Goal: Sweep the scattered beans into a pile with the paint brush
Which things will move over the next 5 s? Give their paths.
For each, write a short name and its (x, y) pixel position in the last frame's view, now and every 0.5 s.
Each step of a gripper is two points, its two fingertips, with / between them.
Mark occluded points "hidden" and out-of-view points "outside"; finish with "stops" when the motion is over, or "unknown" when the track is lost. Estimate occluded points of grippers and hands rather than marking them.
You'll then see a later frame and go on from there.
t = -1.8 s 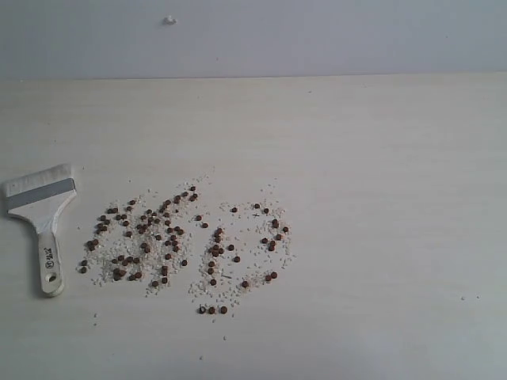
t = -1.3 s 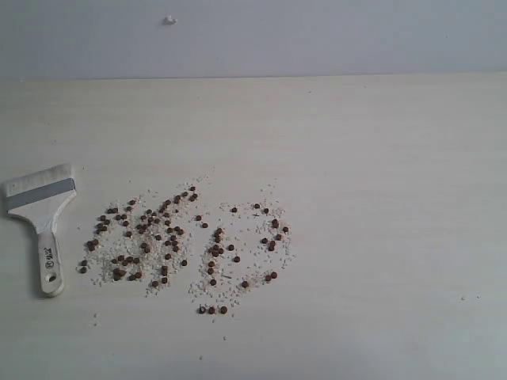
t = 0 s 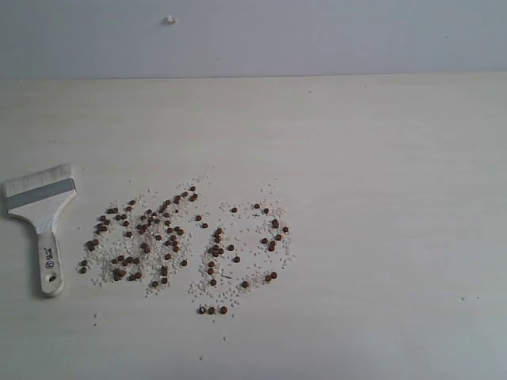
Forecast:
white paint brush: (43, 215) (43, 215) (43, 215) (43, 215) (45, 216) (49, 214) (48, 199) (49, 166) (53, 140) (54, 131) (65, 139)
robot's left gripper: outside outside/(32, 216) outside/(34, 246) outside/(43, 243) (5, 261)/(31, 250) (4, 256)/(30, 248) outside/(16, 217) outside/(7, 172) outside/(13, 140) outside/(13, 124) outside/(16, 141)
robot's right gripper: outside outside outside outside outside outside outside outside outside outside (231, 138)/(241, 117)

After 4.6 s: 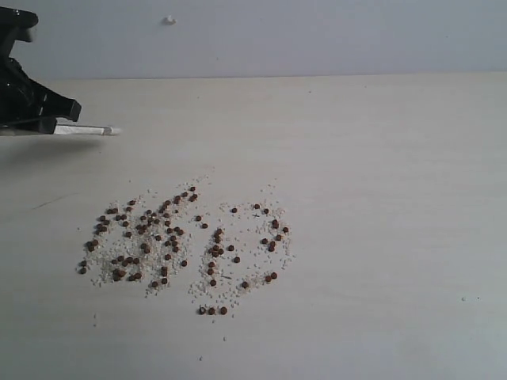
white paint brush: (55, 130) (68, 141) (80, 148) (88, 147) (91, 146) (93, 147) (95, 148) (100, 151) (103, 147) (123, 102) (171, 26)
robot's left gripper: outside/(12, 127) (0, 140)/(25, 142) (24, 139)/(47, 140) (32, 137)/(54, 138) (33, 137)/(55, 137) (35, 136)/(57, 136) (36, 139)/(58, 139) (36, 131)/(58, 131) (3, 67)/(56, 67) outside outside
robot's right gripper: outside (191, 151)/(202, 120) (110, 162)/(120, 126) (100, 164)/(112, 128) (78, 168)/(90, 131) (85, 164)/(95, 131) (88, 156)/(93, 139) (91, 151)/(94, 136) (91, 152)/(92, 141) (81, 88)/(83, 76) outside

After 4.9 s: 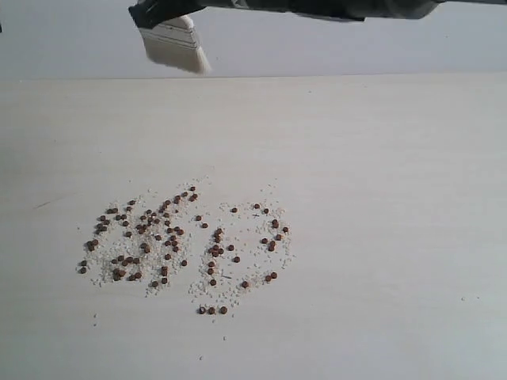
white paint brush: (166, 28) (189, 16) (246, 17) (312, 42) (370, 62) (408, 87) (384, 102) (289, 78) (336, 121) (357, 147) (351, 154)
robot's right gripper: outside outside outside outside (323, 8)/outside (394, 25)/(407, 20) (389, 75)/(401, 71) (264, 34)/(270, 25) (338, 80)/(347, 74) (335, 105)/(348, 100) (336, 132)/(348, 129)

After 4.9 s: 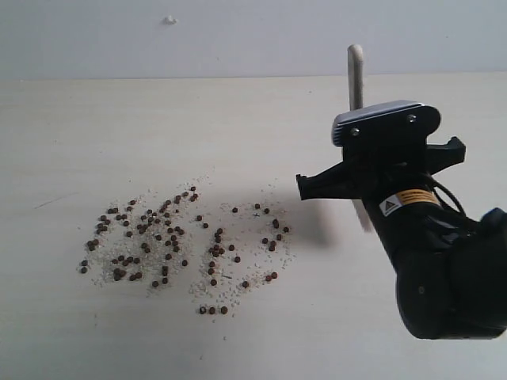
white paint brush: (360, 158) (314, 135) (269, 112) (273, 131) (249, 168) (222, 181) (224, 111) (214, 116) (201, 143) (188, 170) (171, 153)
robot's right gripper: (346, 129)/(359, 126) (292, 134)/(303, 131) (258, 93)/(269, 86) (255, 122)/(263, 115) (225, 158)/(232, 151) (204, 164)/(211, 158) (211, 93)/(218, 84) (149, 131)/(150, 120) (168, 165)/(167, 156) (167, 166)/(168, 160) (157, 115)/(155, 105)

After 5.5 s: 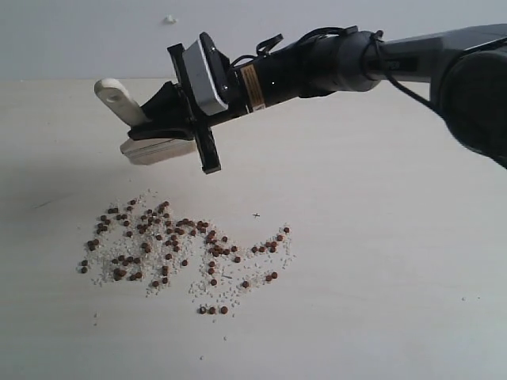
white paint brush: (147, 132) (123, 166) (117, 146) (105, 141) (77, 183) (82, 192) (85, 195) (61, 109) (63, 92) (68, 104) hidden
robot's right gripper: (131, 134)/(128, 123) (107, 171)/(105, 161) (106, 169)/(108, 164) (84, 116)/(84, 107) (61, 190)/(56, 179) (60, 198)/(59, 188) (57, 192)/(58, 185) (11, 74)/(15, 68) outside (35, 59)/(47, 59) (209, 92)/(221, 91)

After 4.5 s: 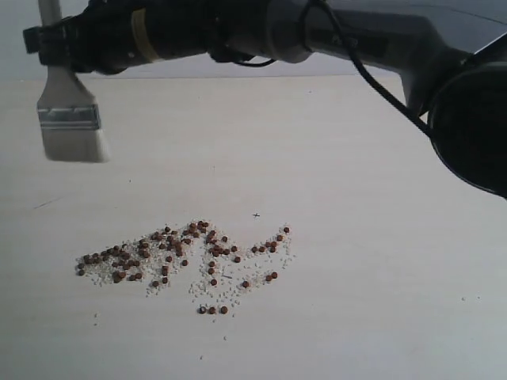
white paint brush: (68, 104) hidden hidden hidden (76, 178) (51, 187) (32, 210) (49, 227) (85, 219) (121, 209) (132, 193)
brown beans and white grains: (182, 259) (182, 259) (182, 259) (182, 259) (182, 259) hidden (182, 259) (183, 259) (188, 259) (197, 258) (200, 258)
robot's right gripper: (41, 51)/(52, 52) (195, 96)/(207, 94) (158, 48)/(175, 47) (111, 29)/(129, 31) (90, 144)/(105, 144) (51, 156)/(66, 155) (22, 177)/(37, 176) (41, 195)/(55, 194) (77, 183)/(91, 182) (116, 176)/(129, 175) (143, 159)/(155, 158)

